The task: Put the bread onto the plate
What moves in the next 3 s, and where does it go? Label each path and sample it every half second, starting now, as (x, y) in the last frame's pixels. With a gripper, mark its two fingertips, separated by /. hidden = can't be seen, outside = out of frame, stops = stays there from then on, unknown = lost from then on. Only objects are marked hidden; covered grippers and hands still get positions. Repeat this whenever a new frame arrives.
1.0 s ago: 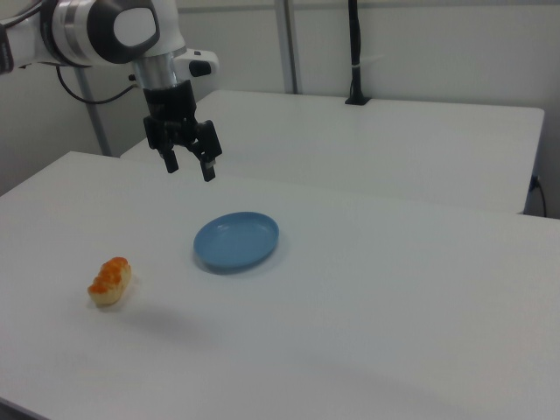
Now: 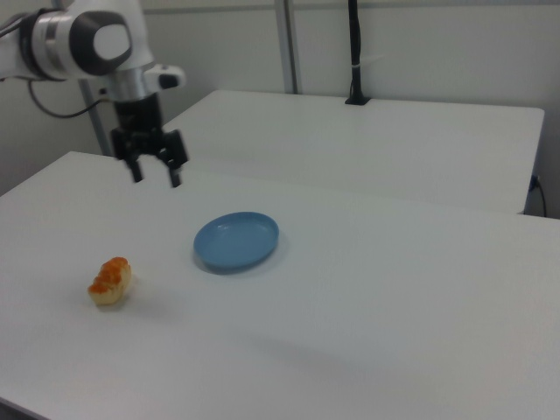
bread roll: (110, 281) (110, 281) (110, 281) (138, 259) (175, 231) (205, 223) (227, 235)
black robot gripper: (138, 180)/(177, 186) (121, 221)/(149, 224) (103, 261)/(122, 263) (130, 249)/(143, 250) (170, 220)/(178, 222) (199, 208)/(212, 211) (219, 212)/(244, 215)

